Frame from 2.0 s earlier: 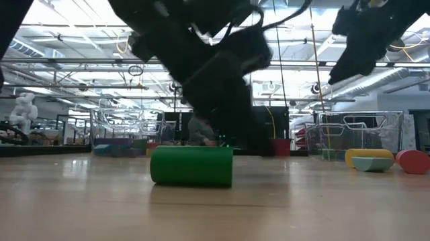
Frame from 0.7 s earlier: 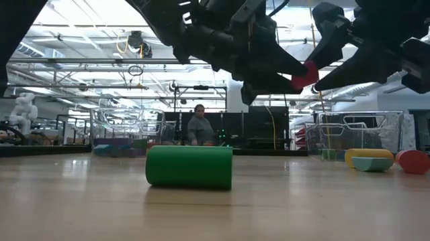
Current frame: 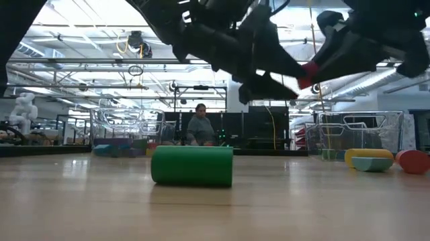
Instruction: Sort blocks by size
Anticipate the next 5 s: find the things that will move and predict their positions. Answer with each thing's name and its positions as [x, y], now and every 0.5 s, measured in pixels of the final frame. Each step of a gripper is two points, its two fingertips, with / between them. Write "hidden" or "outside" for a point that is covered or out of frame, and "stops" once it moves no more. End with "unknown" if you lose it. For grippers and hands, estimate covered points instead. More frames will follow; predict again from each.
small red block: [308, 75] [342, 80] [351, 107] [347, 129] [339, 151] [339, 152] hidden hidden hidden hidden hidden
robot's left gripper: [296, 96]/[305, 76] [293, 98]/[303, 86] [313, 98]/[323, 93] [319, 124]/[330, 124] [319, 120]/[333, 122] [336, 127]/[359, 127] [356, 150]/[389, 157] [351, 160]/[381, 163] [356, 160]/[386, 164] [359, 165]/[390, 170] [364, 166]/[394, 172]
robot's right gripper: [309, 79]/[305, 75] [340, 81]/[342, 80] [348, 108]/[351, 107] [340, 132]/[343, 132] [339, 134]/[346, 132] [344, 103]/[352, 106] [347, 96]/[354, 100] stops

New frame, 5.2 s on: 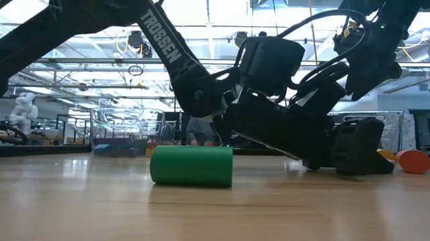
mint green half-round block: hidden hidden hidden [351, 83] [351, 80] [353, 74] [357, 66] hidden hidden hidden hidden
robot's left gripper: [366, 166]/[390, 171] [366, 161]/[385, 164] [354, 107]/[368, 99] [351, 89]/[360, 74] [354, 83]/[362, 67] [352, 87]/[360, 70] [343, 105]/[357, 87] [364, 101]/[380, 97] [357, 115]/[372, 116] [351, 128]/[367, 133] [339, 136]/[357, 145]
robot's right gripper: [347, 95]/[354, 100] [347, 93]/[352, 98] [369, 79]/[357, 83] [363, 81]/[350, 77] [353, 92]/[342, 84] [349, 87]/[345, 85] [360, 78]/[360, 77] [353, 96]/[355, 95] [350, 121]/[352, 120] [348, 135]/[352, 133] [348, 112]/[358, 113]

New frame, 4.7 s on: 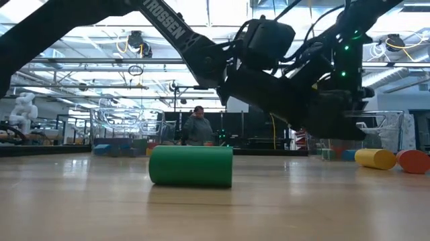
robot's left gripper: [347, 129]/[363, 136] [336, 140]/[353, 149] [286, 103]/[300, 103] [270, 109]/[283, 110] [248, 119]/[260, 121] [136, 122]/[136, 132] [60, 74]/[68, 75] outside outside outside outside
robot's right gripper: [345, 131]/[351, 129] [357, 101]/[367, 103] [348, 72]/[354, 80] [347, 70]/[348, 80] [337, 87]/[337, 91] [342, 88]/[341, 91] [340, 85]/[338, 88] [329, 71]/[325, 76] [317, 67]/[314, 71] [307, 68]/[305, 71] [307, 66]/[305, 71]

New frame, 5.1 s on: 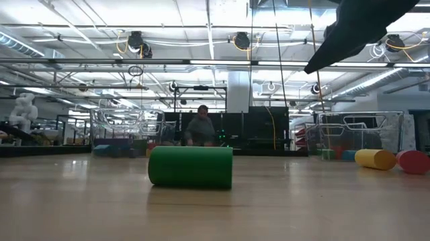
natural wood cylinder: hidden hidden hidden hidden hidden hidden [93, 129] [214, 56] [244, 31] [276, 40] [309, 48]
robot's left gripper: outside outside outside outside outside outside [103, 126]/[113, 127] [216, 54]/[226, 46] [248, 24]/[256, 12] [256, 15]/[264, 1] [256, 19]/[264, 4]
robot's right gripper: [309, 66]/[306, 71] [318, 64]/[313, 70] [321, 64]/[316, 70] [321, 63]/[316, 70] [322, 64]/[316, 70] [318, 66]/[313, 71] [303, 71]/[301, 74] [275, 31]/[271, 51] [251, 24]/[251, 42] [239, 18]/[240, 35] [245, 37]/[246, 46]

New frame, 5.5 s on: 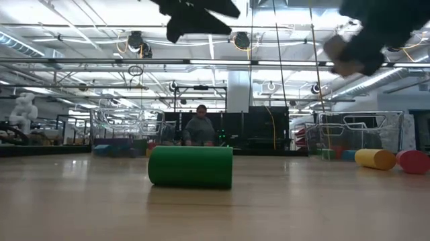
natural wood cylinder: [341, 56] [407, 74] [426, 39] hidden hidden hidden hidden hidden hidden hidden hidden
robot's left gripper: [231, 31]/[239, 15] [199, 36]/[196, 12] [191, 27]/outside [114, 62]/[92, 38] [21, 78]/outside outside outside outside outside outside [150, 100]/[163, 87]
robot's right gripper: [335, 60]/[330, 68] [415, 79]/[406, 89] outside outside outside outside outside outside outside outside outside/[402, 23]

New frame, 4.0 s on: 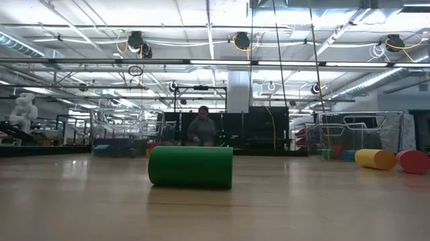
blue cylinder: hidden hidden [202, 60] [226, 37] hidden hidden hidden [334, 3] [381, 7] hidden hidden
robot's left gripper: outside outside [150, 100]/[163, 87] [247, 7]/outside outside outside outside outside outside outside [254, 18]/outside
robot's right gripper: outside outside outside/[402, 23] outside/[308, 11] outside/[273, 1] outside outside outside/[280, 3] [388, 6]/[374, 22] outside outside

